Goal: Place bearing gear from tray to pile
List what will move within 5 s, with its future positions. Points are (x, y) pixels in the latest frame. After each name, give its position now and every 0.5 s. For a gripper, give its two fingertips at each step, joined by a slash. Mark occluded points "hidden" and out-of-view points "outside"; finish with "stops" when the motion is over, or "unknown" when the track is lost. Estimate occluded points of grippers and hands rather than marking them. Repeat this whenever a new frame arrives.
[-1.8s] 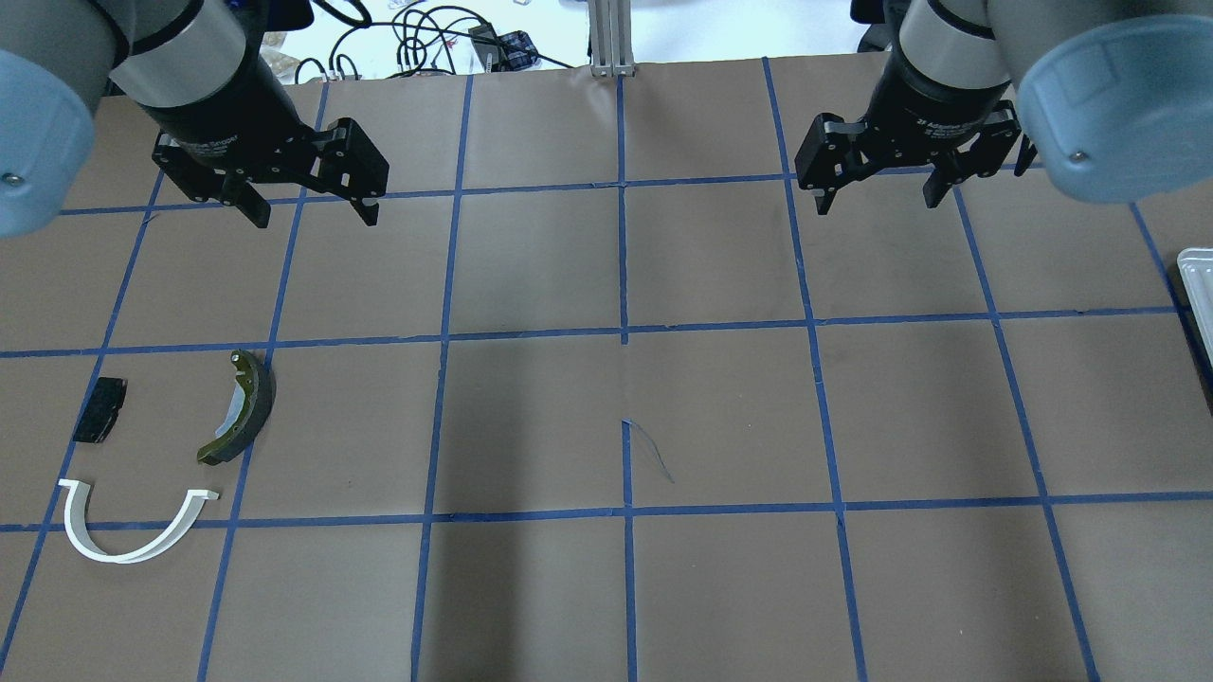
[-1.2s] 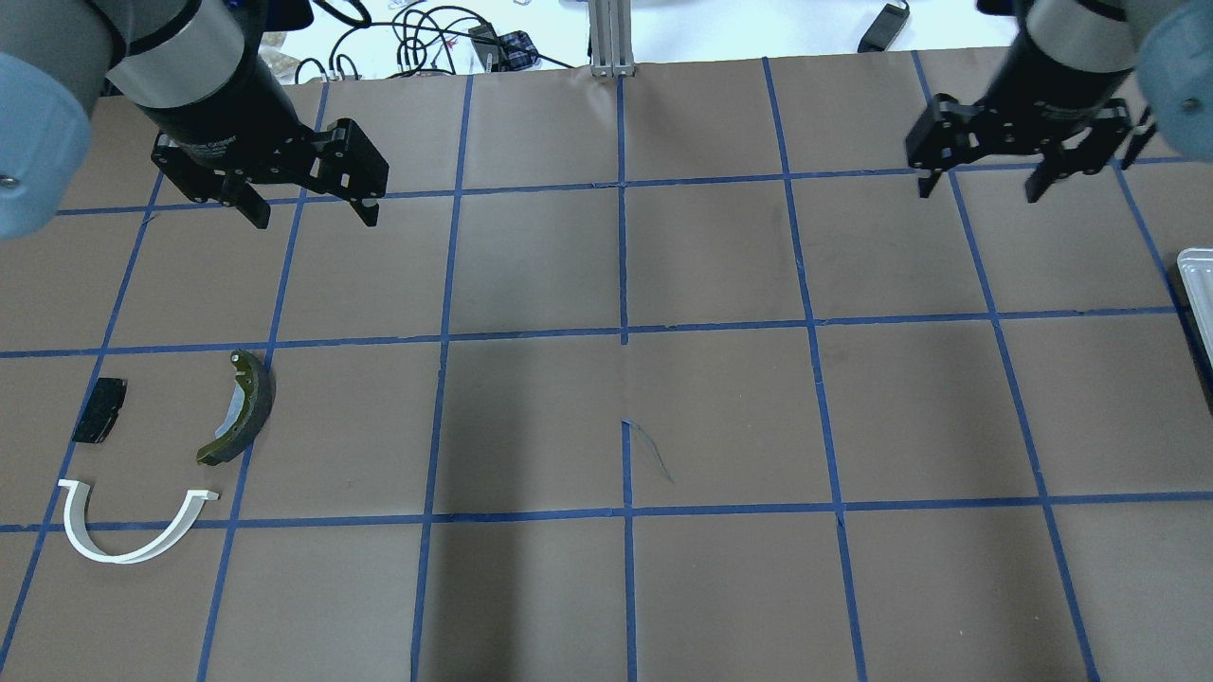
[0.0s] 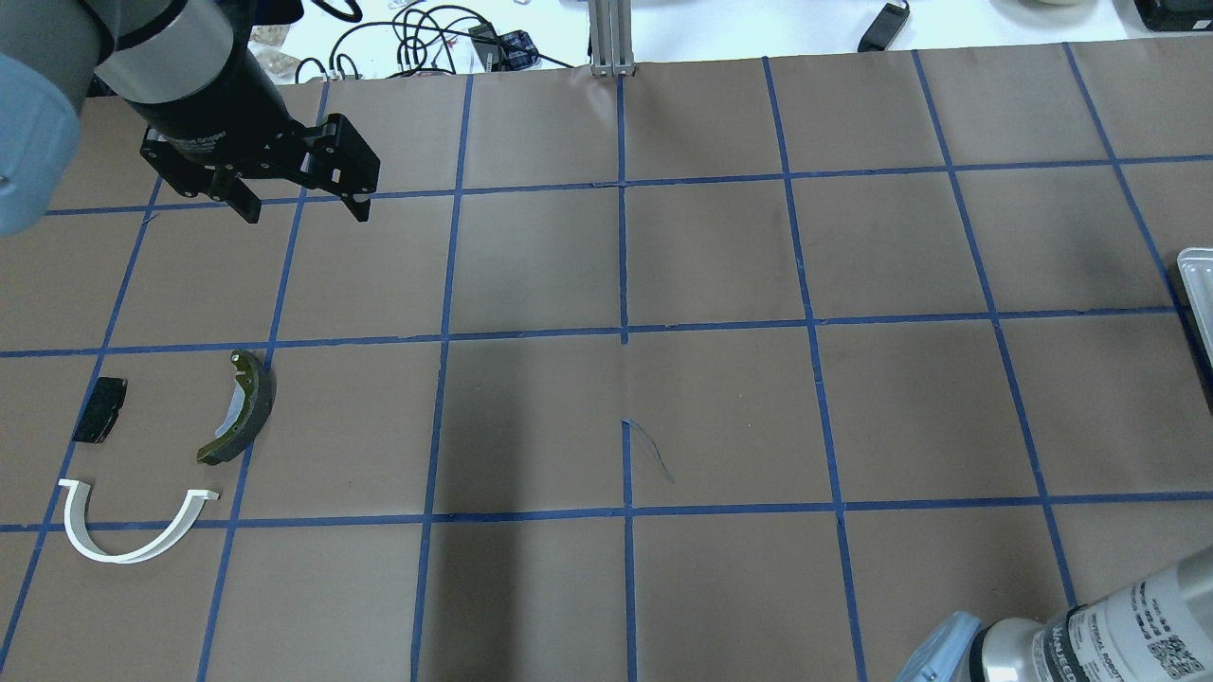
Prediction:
small black bearing gear: hidden hidden hidden hidden hidden hidden hidden hidden hidden (722, 276) (627, 329)
robot's right gripper: outside outside outside outside outside outside outside (1148, 225)/(1171, 229) (894, 227)/(915, 227) (690, 289)/(709, 284) (589, 347)/(606, 342)

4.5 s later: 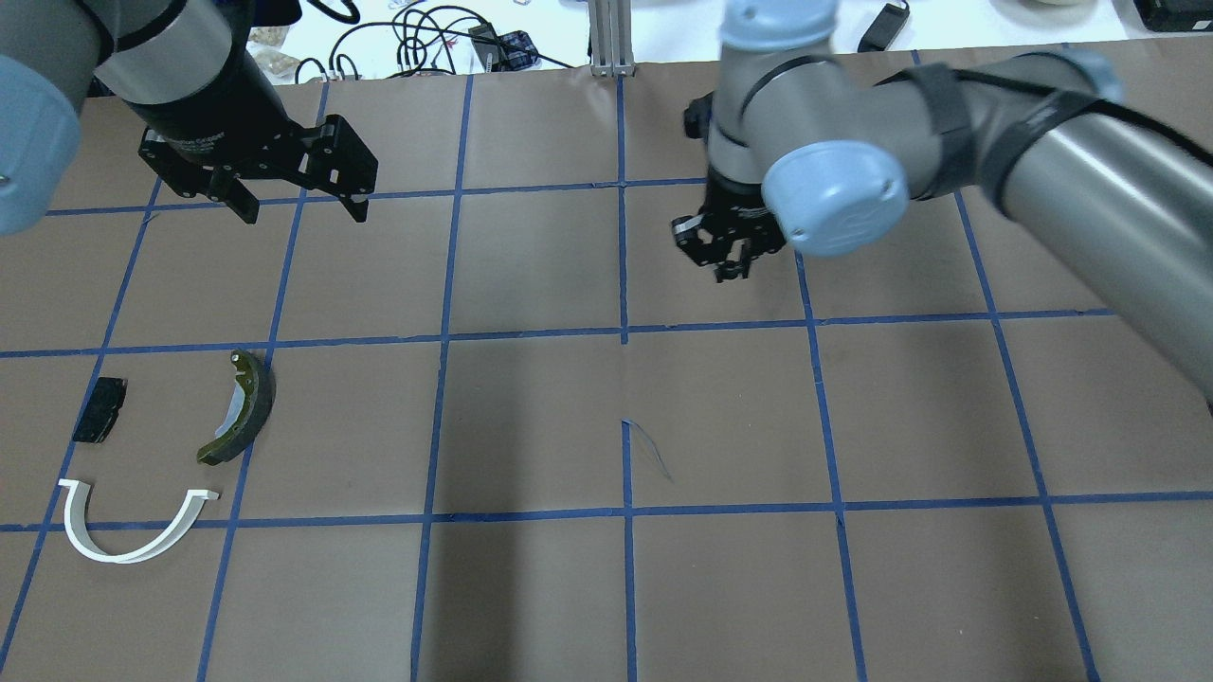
small black bearing gear: (728, 273) (633, 326) (548, 373) (548, 373) (548, 373) (548, 373) (548, 373) (549, 371) (523, 348) (421, 310) (270, 325)
robot's left gripper: (261, 216)/(361, 214) (261, 219)/(361, 216) (266, 228)/(364, 226) (345, 283)/(432, 277) (476, 329)/(548, 322) (518, 359)/(584, 353) (522, 365)/(585, 361) (540, 369)/(568, 367) (537, 349)/(554, 348) (416, 304)/(434, 303) (244, 323)/(262, 325)
robot's right gripper: (700, 286)/(720, 282) (590, 345)/(607, 340) (580, 320)/(628, 308) (769, 216)/(845, 205) (1075, 197)/(1156, 182) outside outside outside outside outside outside

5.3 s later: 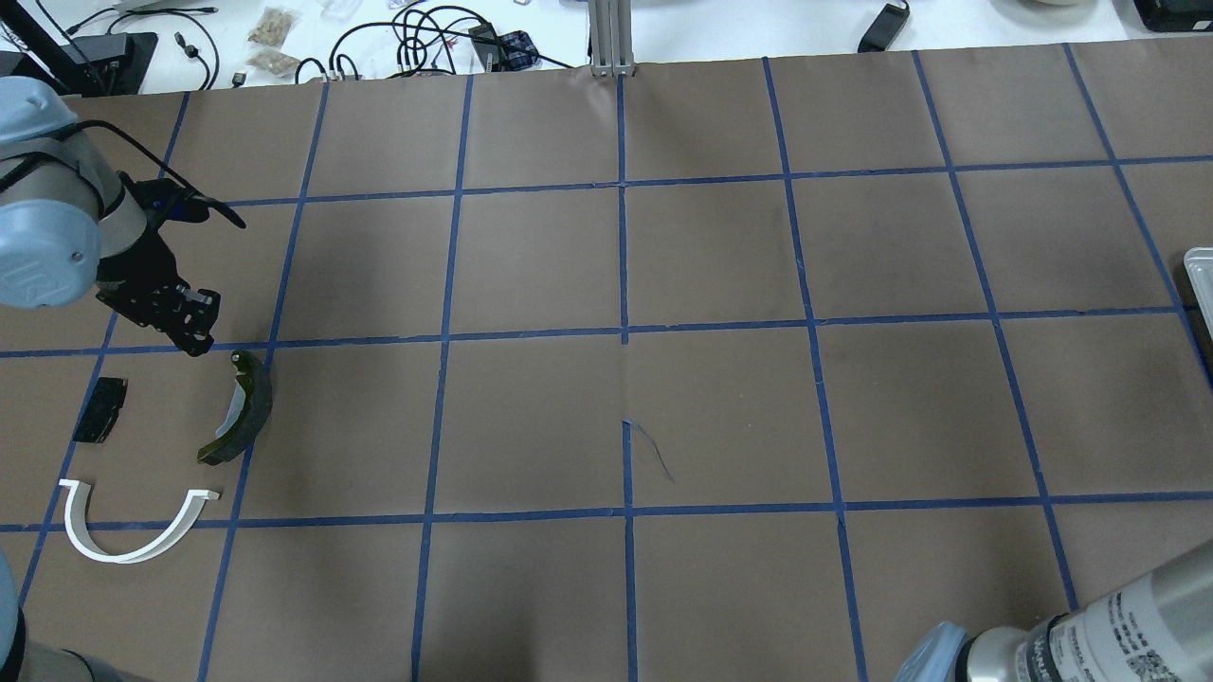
small black bearing gear: (197, 347) (196, 372) (201, 392) (201, 392) (201, 392) (201, 392) hidden hidden hidden hidden hidden
small black bearing gear: hidden hidden hidden (671, 346) (583, 387) (580, 388) (580, 388) (580, 388) (579, 388) (570, 386) (546, 372)
robot's left gripper: (193, 346)/(210, 348) (186, 374)/(203, 376) (175, 382)/(201, 386) (152, 340)/(214, 351) (190, 296)/(257, 298) (331, 289)/(402, 280) (489, 318)/(558, 307) (534, 377)/(600, 370) (540, 386)/(596, 380) (561, 394)/(586, 391) (551, 376)/(573, 374)
robot's right gripper: outside (992, 251)/(1010, 250) (754, 313)/(773, 315) (610, 373)/(627, 375) (579, 373)/(614, 379) (680, 239)/(758, 244) (835, 154)/(934, 154) (861, 174)/(965, 173) (838, 199)/(943, 191) (861, 193)/(964, 174) (862, 189)/(967, 172)

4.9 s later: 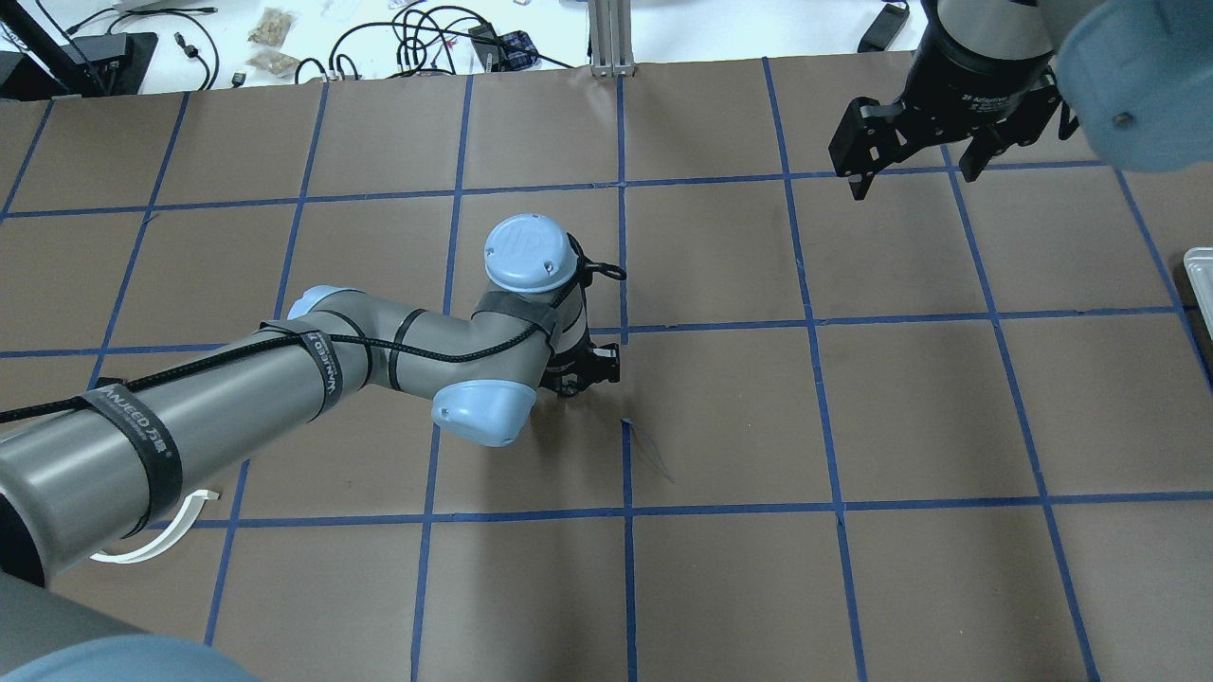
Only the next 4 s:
small black bearing gear: (569, 385) (476, 334) (366, 322) (193, 348) (170, 391) (165, 402) stops
robot's left gripper: (559, 385)/(580, 383) (480, 341)/(502, 338) (300, 327)/(323, 328) (179, 350)/(199, 354) (160, 386)/(181, 390) (121, 355)/(180, 366) (112, 281)/(183, 286) (192, 254)/(280, 239) (284, 246)/(381, 237)
robot's right gripper: (862, 191)/(965, 173) (860, 183)/(967, 173) (849, 189)/(955, 182) stops

